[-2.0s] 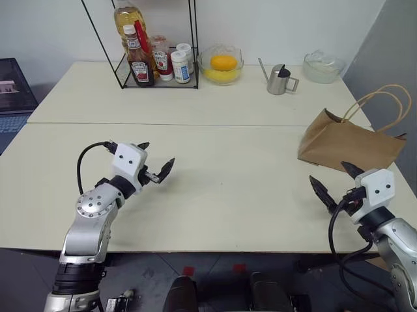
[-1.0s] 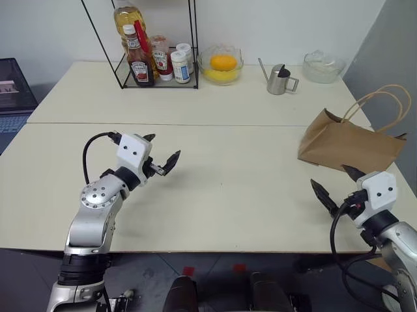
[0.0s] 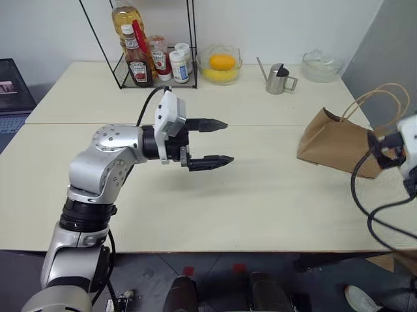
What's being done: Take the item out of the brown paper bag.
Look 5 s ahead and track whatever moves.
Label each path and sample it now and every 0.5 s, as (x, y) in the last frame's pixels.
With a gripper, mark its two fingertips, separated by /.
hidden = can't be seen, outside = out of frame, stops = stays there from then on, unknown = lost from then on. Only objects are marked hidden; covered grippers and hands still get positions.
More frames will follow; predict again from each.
brown paper bag: (349, 142) (349, 142) (349, 141) (349, 138) (313, 122) (258, 118) (209, 120) (201, 121) stops
left gripper: (228, 125)/(235, 159) (231, 128)/(238, 160) (233, 129)/(239, 162) (222, 133)/(231, 165) (199, 138)/(210, 166) (163, 146)/(177, 169) (145, 153)/(160, 174) (143, 153)/(160, 174) (144, 152)/(161, 172) (145, 149)/(161, 171) (147, 128)/(164, 148)
right gripper: (397, 125)/(368, 131) (402, 106)/(382, 113) (393, 95)/(381, 100) (382, 83)/(378, 87) (345, 61)/(342, 65) (268, 47)/(267, 51) (199, 56)/(197, 60) (190, 60)/(188, 64) (185, 63)/(183, 67) (190, 61)/(178, 70) (218, 84)/(201, 100)

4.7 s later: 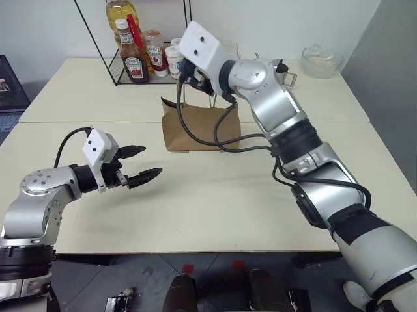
brown paper bag: (201, 123) (203, 123) (204, 123) (204, 123) (204, 123) (204, 123) (204, 129) (204, 143) (203, 159) (204, 162) (205, 162)
left gripper: (146, 148)/(163, 169) (148, 115)/(164, 134) (154, 87)/(165, 101) (169, 78)/(168, 82) (179, 90)/(178, 94) (171, 80)/(171, 83) (182, 105)/(181, 109) (185, 132)/(184, 136) (179, 157)/(178, 160) (182, 175)/(178, 183) (196, 189)/(188, 204)
right gripper: (199, 58)/(179, 72) (230, 101)/(215, 119) (258, 136)/(247, 157) (273, 139)/(257, 161) (291, 143)/(268, 172) (291, 146)/(267, 177) (286, 150)/(265, 183) (282, 157)/(262, 191) (275, 164)/(258, 200) (265, 175)/(252, 212) (256, 187)/(246, 226)

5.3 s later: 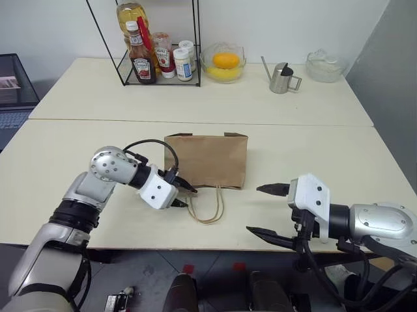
brown paper bag: (205, 162) (205, 162) (205, 162) (205, 161) (205, 161) (204, 160) (205, 157) (205, 155) (204, 152) (205, 151) (207, 150)
left gripper: (198, 192)/(188, 205) (207, 191)/(199, 203) (210, 196)/(208, 198) (207, 168)/(206, 171) (207, 170)/(206, 173) (209, 169)/(208, 172) (210, 165)/(208, 168) (210, 145)/(208, 148) (210, 115)/(209, 118) (214, 100)/(212, 104) (217, 99)/(216, 102)
right gripper: (256, 189)/(246, 227) (256, 191)/(246, 229) (250, 193)/(247, 231) (232, 203)/(237, 237) (211, 199)/(220, 227) (197, 200)/(205, 221) (205, 208)/(206, 211) (207, 209)/(207, 212) (208, 209)/(208, 213) (211, 209)/(212, 213) (218, 206)/(220, 215)

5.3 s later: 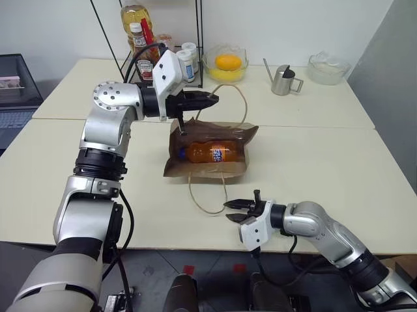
brown paper bag: (208, 149) (207, 147) (207, 148) (207, 147) (207, 145) (209, 151) (209, 155) (209, 157) (208, 157) (208, 157) (206, 152)
orange soda bottle with blue cap: (210, 152) (207, 151) (207, 151) (208, 151) (207, 150) (206, 156) (205, 161) (204, 161) (204, 161) (204, 161) (206, 158)
left gripper: (219, 97)/(218, 101) (221, 101)/(220, 104) (217, 99)/(216, 103) (212, 95)/(212, 98) (212, 90)/(212, 93) (214, 96)/(214, 99) (214, 101)/(213, 104) (212, 100)/(211, 103) (211, 100)/(211, 103) (213, 100)/(212, 103) (208, 97)/(208, 100)
right gripper: (223, 204)/(225, 216) (235, 190)/(237, 197) (218, 162)/(219, 165) (198, 154)/(199, 157) (191, 153)/(190, 158) (193, 149)/(190, 160) (197, 148)/(193, 165) (198, 151)/(195, 171) (198, 152)/(197, 172) (198, 152)/(197, 171) (201, 147)/(200, 168)

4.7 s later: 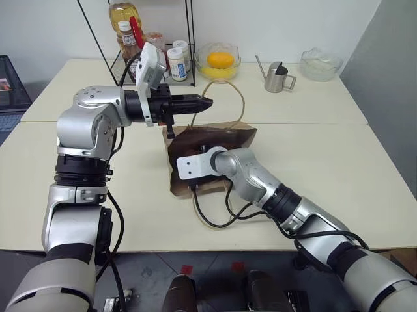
brown paper bag: (208, 157) (204, 149) (203, 144) (204, 141) (206, 139) (208, 138) (211, 137) (211, 131) (211, 125) (203, 119) (202, 119)
orange soda bottle with blue cap: (204, 161) (207, 156) (201, 151) (197, 146) (227, 122) (289, 125) (317, 169) (316, 170) stops
left gripper: (213, 101)/(212, 104) (205, 95)/(205, 98) (207, 95)/(206, 98) (208, 94)/(208, 97) (213, 93)/(213, 97) (219, 94)/(219, 98) (224, 90)/(223, 93) (216, 80)/(215, 83) (208, 69)/(207, 72) (181, 53)/(195, 74) (143, 44)/(161, 62)
right gripper: (198, 152)/(197, 170) (203, 144)/(201, 166) (201, 138)/(197, 164) (201, 131)/(195, 161) (235, 105)/(222, 141) (297, 110)/(279, 142) (306, 156)/(305, 176) (294, 142)/(286, 170) (281, 127)/(268, 164) (276, 119)/(261, 154) (287, 119)/(266, 149)

